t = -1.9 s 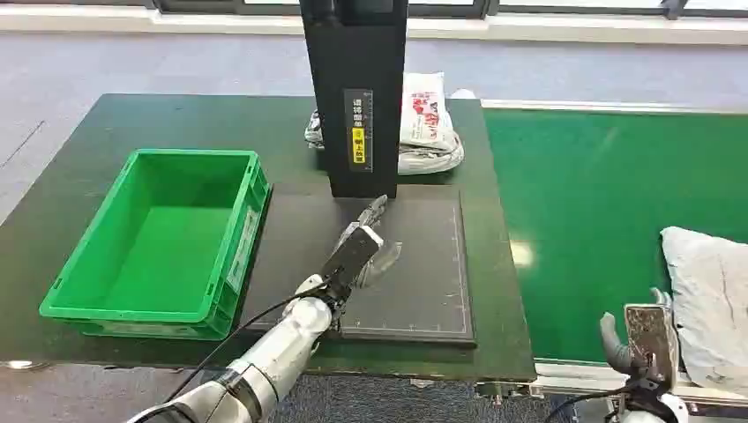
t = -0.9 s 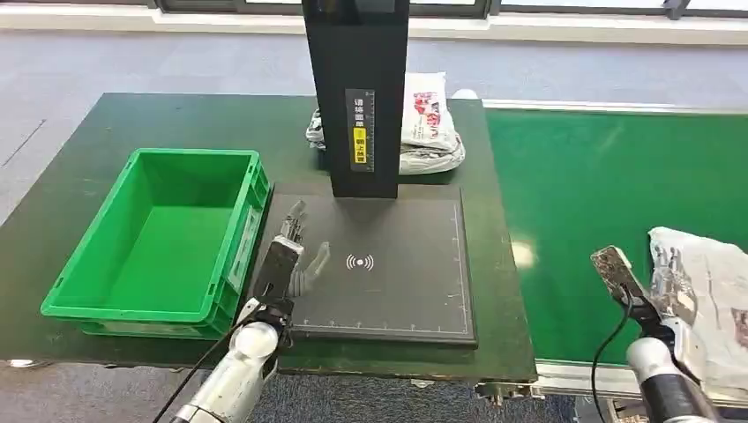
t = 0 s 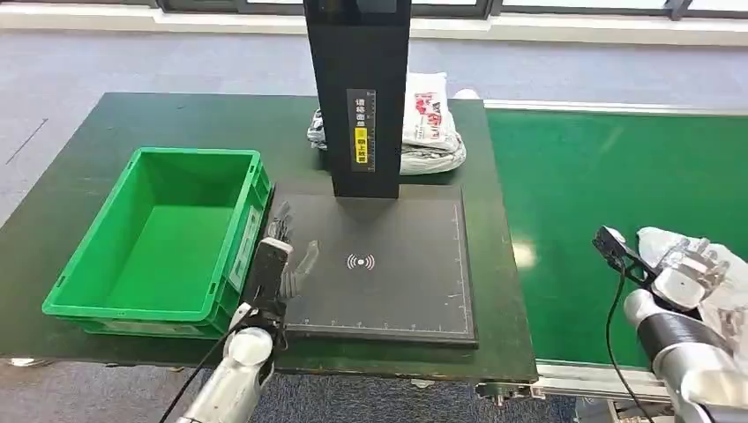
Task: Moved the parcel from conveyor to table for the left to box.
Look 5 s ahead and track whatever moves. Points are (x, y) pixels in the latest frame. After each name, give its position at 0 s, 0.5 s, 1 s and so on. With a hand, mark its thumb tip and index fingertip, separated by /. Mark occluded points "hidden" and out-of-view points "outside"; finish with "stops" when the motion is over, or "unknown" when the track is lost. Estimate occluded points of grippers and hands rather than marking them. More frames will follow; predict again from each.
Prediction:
crumpled grey-white parcel: (702, 308) (697, 308) (691, 307) (683, 307) (673, 309) (663, 311) (655, 314) (647, 315) (641, 313) (632, 311) (622, 311)
white parcel with red logo and grey print: hidden hidden hidden hidden hidden hidden hidden (746, 247) (743, 251) (740, 256) (738, 261)
left robot hand: (314, 242)/(289, 203) (309, 241)/(283, 204) (304, 241)/(277, 204) (301, 243)/(274, 205) (300, 244)/(273, 206) (299, 245)/(272, 207) (299, 245)/(272, 207) (299, 245)/(272, 207) (299, 245)/(272, 208) (298, 246)/(271, 208) (293, 251)/(266, 213)
right robot hand: (657, 266)/(686, 240) (644, 281)/(665, 255) (630, 295)/(648, 271) (620, 304)/(641, 282) (617, 305)/(641, 285) (614, 305)/(639, 286) (608, 303)/(634, 286) (601, 305)/(629, 285) (591, 306)/(618, 279) (584, 278)/(608, 267) (584, 239)/(606, 232)

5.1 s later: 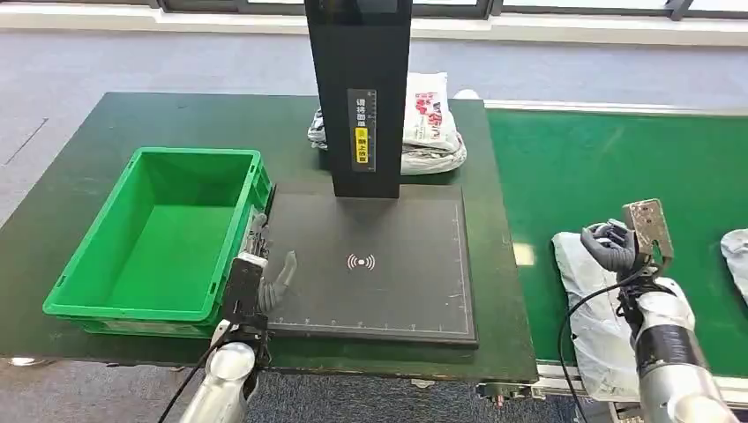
crumpled grey-white parcel: (621, 311) (614, 311) (608, 311) (601, 312) (597, 314) (592, 316) (584, 317) (567, 317) stops
white parcel with red logo and grey print: (737, 262) (735, 267) (732, 273) (730, 279) (729, 286) (727, 293) (725, 297) (724, 297) (722, 298) stops
right robot hand: (584, 231)/(605, 224) (583, 235)/(607, 225) (572, 251)/(598, 230) (564, 276)/(588, 248) (564, 288)/(587, 264) (563, 300)/(586, 281) (559, 300)/(582, 284) (523, 272)/(535, 265) (511, 262)/(521, 257) (516, 246)/(513, 232) (518, 217)/(504, 193)

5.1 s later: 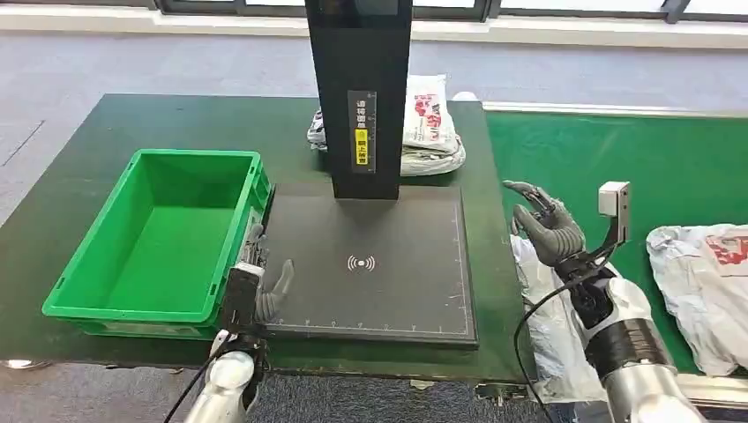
white parcel with red logo and grey print: (716, 299) (713, 300) (708, 300) (703, 300) (697, 299) (693, 302) (685, 301) (680, 301) (674, 301) (668, 301) (661, 300)
right robot hand: (517, 208)/(503, 182) (492, 189)/(494, 156) (487, 201)/(496, 166) (494, 220)/(504, 186) (500, 238)/(512, 206) (525, 272)/(551, 237) (570, 275)/(605, 227) (570, 293)/(598, 259) (564, 310)/(587, 284) (557, 327)/(576, 308) (547, 327)/(567, 311)

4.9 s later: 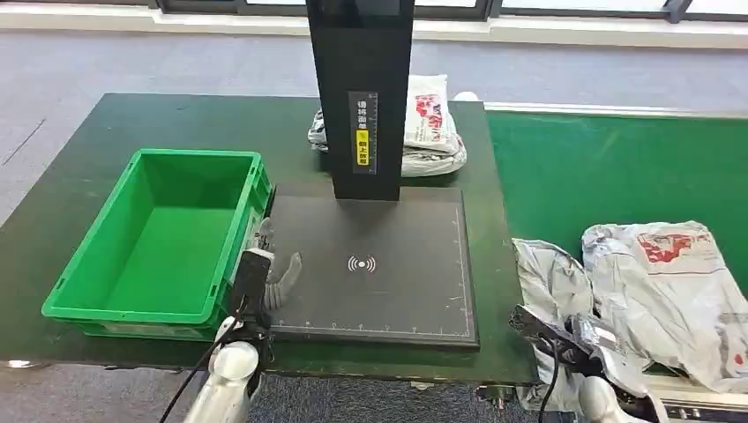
crumpled grey-white parcel: (560, 322) (548, 306) (531, 273) (519, 240) (432, 195) (382, 185) (371, 202) (365, 220) (372, 246) (367, 263) (383, 257)
white parcel with red logo and grey print: (664, 301) (656, 299) (651, 299) (647, 299) (642, 299) (636, 299) (629, 299) (621, 299) (613, 299) (604, 298) (600, 298)
left robot hand: (298, 254)/(270, 219) (300, 252)/(273, 217) (304, 249)/(278, 214) (306, 250)/(279, 214) (316, 247)/(291, 211) (319, 246)/(295, 208) (314, 247)/(291, 207) (311, 247)/(288, 205) (312, 243)/(288, 204) (312, 238)/(286, 202) (314, 237)/(288, 200)
right robot hand: (553, 332)/(572, 317) (530, 299)/(551, 286) (520, 254)/(535, 246) (525, 223)/(538, 216) (436, 152)/(458, 142) (386, 151)/(411, 136) (379, 205)/(402, 184) (374, 255)/(387, 231) (379, 290)/(367, 272) (383, 312)/(365, 293) (403, 296)/(395, 268)

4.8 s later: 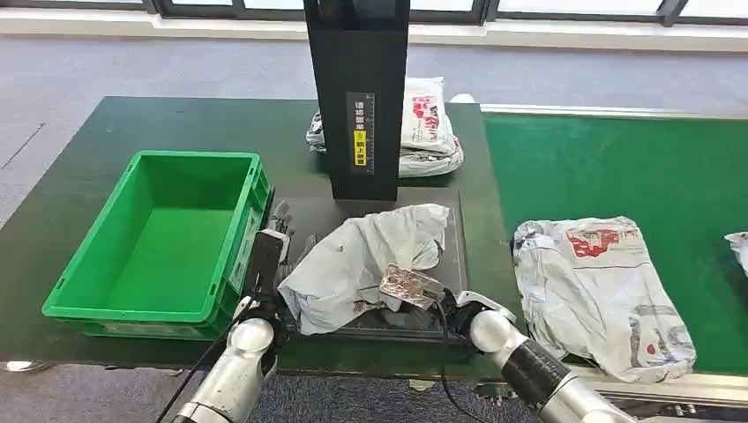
crumpled grey-white parcel: (365, 265) (409, 244) (446, 227) (449, 229) (449, 229) (449, 229) (448, 229) (448, 229) (448, 229) (446, 228) (416, 224)
white parcel with red logo: (740, 250) (738, 255) (736, 261) (734, 266) (732, 272) (730, 280) (728, 287) (726, 292) (724, 295) stops
left robot hand: (312, 237)/(286, 201) (316, 236)/(290, 198) (321, 235)/(294, 196) (330, 235)/(302, 196) (331, 234)/(302, 194) (330, 235)/(301, 193) (327, 238)/(297, 196) (331, 238)/(300, 195) stops
right robot hand: (383, 313)/(365, 293) (433, 270)/(441, 230) (478, 225)/(502, 171) (493, 185)/(498, 142) (472, 193)/(470, 154) (494, 184)/(503, 153) (526, 213)/(555, 186) (508, 217)/(525, 192) (487, 218)/(502, 194) (470, 218)/(483, 200) (425, 231)/(435, 206)

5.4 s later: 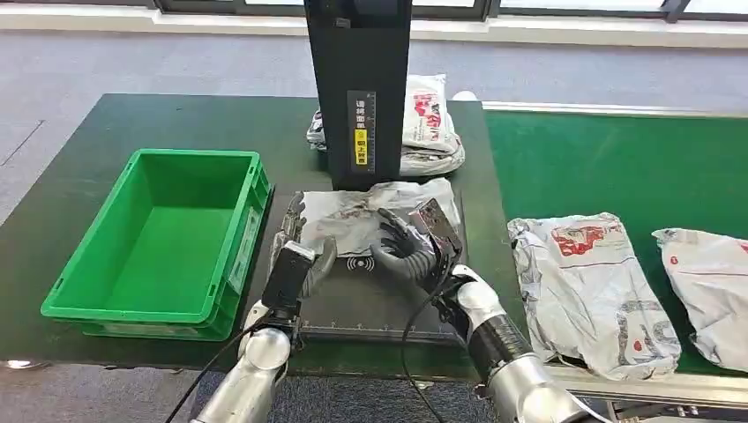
crumpled grey-white parcel: (376, 219) (356, 223) (370, 226) stops
white parcel with red logo: (719, 298) (716, 298) (713, 298) (709, 298) (705, 297) (701, 297) (698, 297) (694, 297) (690, 297) (685, 297) (683, 297)
left robot hand: (331, 238)/(300, 193) (331, 238)/(300, 192) (324, 238)/(293, 194) (328, 234)/(298, 191) (373, 251)/(363, 195) (408, 272)/(418, 217) (407, 271)/(418, 236) (393, 247)/(397, 222) (386, 183)/(383, 150) (386, 112)/(368, 63) (386, 101)/(363, 26)
right robot hand: (373, 247)/(381, 210) (350, 254)/(347, 216) (374, 254)/(395, 214) (377, 249)/(396, 202) (412, 230)/(419, 179) (441, 229)/(450, 168) (453, 250)/(463, 182) (458, 271)/(465, 202) (462, 287)/(469, 214) (465, 296)/(472, 222) (467, 296)/(475, 223)

